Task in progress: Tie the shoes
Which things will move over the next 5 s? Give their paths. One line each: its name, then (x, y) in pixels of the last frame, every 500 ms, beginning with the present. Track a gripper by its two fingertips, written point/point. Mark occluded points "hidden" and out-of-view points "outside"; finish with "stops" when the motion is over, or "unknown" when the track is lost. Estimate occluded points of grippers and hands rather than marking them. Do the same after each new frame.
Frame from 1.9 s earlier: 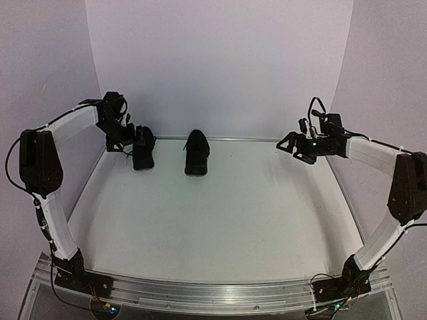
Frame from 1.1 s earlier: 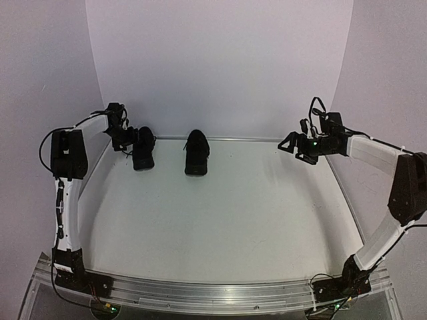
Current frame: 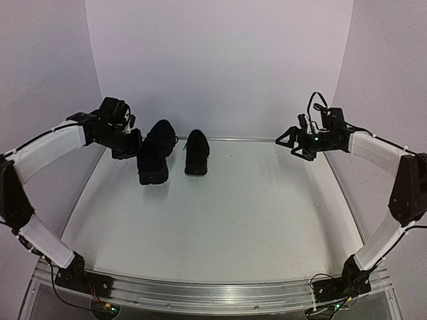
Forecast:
black shoe: (156, 153) (157, 182) (164, 191) (176, 178) (182, 163) (169, 157) (151, 168) (169, 213) (203, 225) (228, 229) (232, 229)
black shoelace: (159, 145) (172, 186) (181, 201) (192, 185) (195, 171) (183, 170) (170, 172) (188, 202) (213, 212) (225, 215) (218, 220)
left gripper: (145, 151)/(144, 151) (141, 181)/(139, 182) (147, 188)/(145, 189) (160, 174)/(158, 175) (163, 160)/(162, 161) (148, 155)/(147, 156) (132, 166)/(131, 168) (155, 211)/(153, 212) (191, 225)/(190, 226) (225, 225)/(219, 222) (201, 218)/(192, 213)
right gripper: (276, 142)/(291, 153) (287, 151)/(300, 162) (281, 165)/(290, 171) (242, 187)/(248, 189) (206, 193)/(211, 194) (193, 194)/(199, 196) (179, 202)/(184, 204) (218, 205)/(221, 207) (242, 206)/(245, 208) (262, 200)/(264, 202) (264, 211)/(266, 212)

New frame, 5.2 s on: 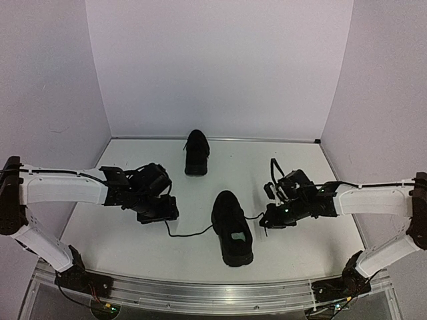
black shoe: (232, 229) (226, 229) (224, 229) (216, 229) (214, 230) (207, 231) stops
black shoelace: (214, 223) (209, 228) (207, 225) (200, 223) (200, 225) (193, 219) (190, 204) (176, 202) (166, 207) (172, 213) (177, 213)
left gripper: (177, 217)/(169, 213) (171, 223)/(160, 221) (169, 222)/(158, 220) (166, 222)/(155, 221) (165, 220)/(157, 219) (159, 210)/(158, 210) (144, 182)/(143, 181) (130, 183)/(129, 183) (123, 188)/(122, 187) (142, 190)/(142, 190) (161, 184)/(161, 183)
right gripper: (260, 223)/(262, 224) (243, 242)/(245, 243) (241, 225)/(243, 227) (231, 227)/(233, 228) (235, 243)/(237, 244) (226, 229)/(228, 230) (232, 181)/(233, 183) (191, 176)/(192, 178) (144, 199)/(151, 201) (170, 197)/(176, 199) (193, 207)/(198, 209)

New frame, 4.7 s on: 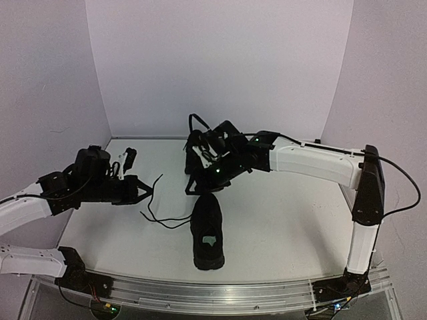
black shoelace: (174, 215) (179, 212) (179, 211) (180, 211) (181, 212) (182, 212) (186, 213) (187, 214) (188, 216) (189, 216) (191, 217)
left gripper: (153, 191)/(153, 191) (165, 180)/(164, 180) (168, 178)/(167, 177) (169, 178)/(168, 177) (172, 180)/(171, 179) (175, 182)/(175, 182) (185, 185)/(184, 184) (190, 186)/(189, 186) (196, 190)/(195, 189) (201, 197)/(201, 196) (207, 206)/(206, 205)
right gripper: (185, 193)/(189, 194) (197, 214)/(203, 216) (198, 212)/(204, 215) (199, 207)/(205, 210) (199, 209)/(205, 212) (199, 211)/(205, 213) (200, 206)/(206, 209) (199, 209)/(205, 212) (199, 210)/(205, 213) (200, 209)/(207, 212) (202, 209)/(209, 212)

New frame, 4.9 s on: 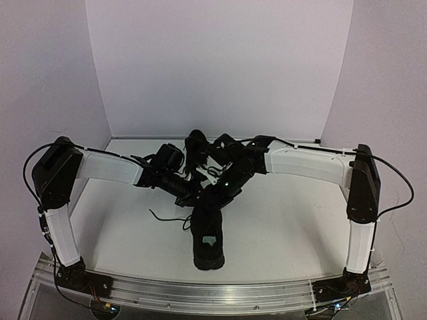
black shoelace: (191, 217) (193, 222) (196, 226) (198, 227) (199, 227) (199, 227) (199, 227) (199, 227) (200, 226) stops
left gripper: (206, 204)/(206, 203) (209, 216)/(208, 215) (211, 228)/(211, 227) (215, 225)/(214, 225) (219, 222)/(219, 221) (220, 221)/(219, 221) (220, 221)/(219, 221) (218, 221)/(217, 219) (207, 211)/(203, 207) (181, 208)/(175, 207) (170, 232)/(164, 229)
right gripper: (202, 209)/(209, 212) (202, 208)/(210, 212) (202, 208)/(211, 211) (208, 204)/(216, 207) (216, 200)/(222, 202) (218, 206)/(226, 210) (221, 212)/(229, 218) (220, 213)/(224, 218) (222, 212)/(224, 213) (227, 206)/(228, 208) (232, 206)/(234, 208)

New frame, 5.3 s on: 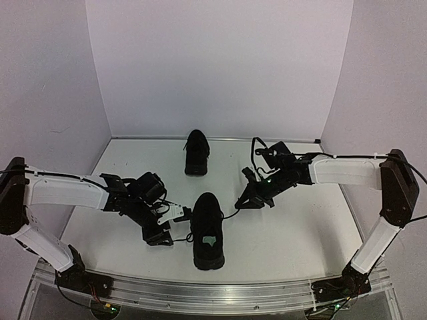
black shoelace: (204, 224) (204, 224) (206, 216) (208, 203) (209, 202) (210, 216) (210, 223) (211, 223) (210, 224) stops
left gripper: (173, 245)/(167, 238) (178, 247)/(175, 238) (175, 223)/(174, 221) (158, 198)/(156, 196) (133, 202)/(131, 199) (121, 220)/(120, 217) (114, 229)/(113, 226) (111, 230)/(110, 227) (112, 227)/(117, 223) (122, 210)/(138, 204) (149, 158)/(138, 159)
right gripper: (235, 207)/(237, 208) (237, 206)/(238, 208) (244, 200)/(246, 202) (263, 192)/(265, 194) (287, 199)/(289, 201) (301, 216)/(304, 217) (310, 222)/(313, 223) (314, 219)/(316, 221) (308, 214)/(316, 218) (284, 195)/(305, 204) (273, 137)/(278, 140)

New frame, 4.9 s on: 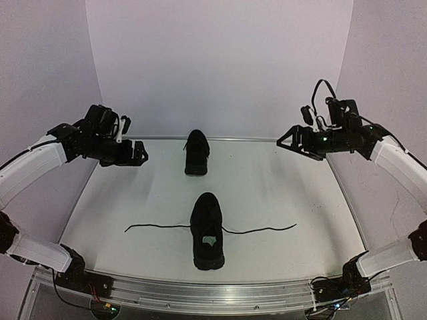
black shoelace: (209, 226) (209, 226) (209, 226) (209, 226) (210, 226) (214, 226) (220, 225) stops
left gripper: (148, 158)/(137, 159) (155, 156)/(143, 159) (171, 203)/(163, 198) (184, 232)/(179, 224) (188, 227)/(185, 223) (197, 221)/(196, 220) (209, 210)/(208, 209) (212, 204)/(211, 203) stops
right gripper: (277, 143)/(282, 146) (259, 115)/(264, 117) (255, 131)/(259, 134) (253, 144)/(261, 148) (254, 148)/(269, 154) (256, 157)/(272, 163) (263, 175)/(279, 179) (270, 192)/(284, 194) (266, 213)/(275, 210) (262, 232)/(267, 225) (269, 235)/(273, 228)

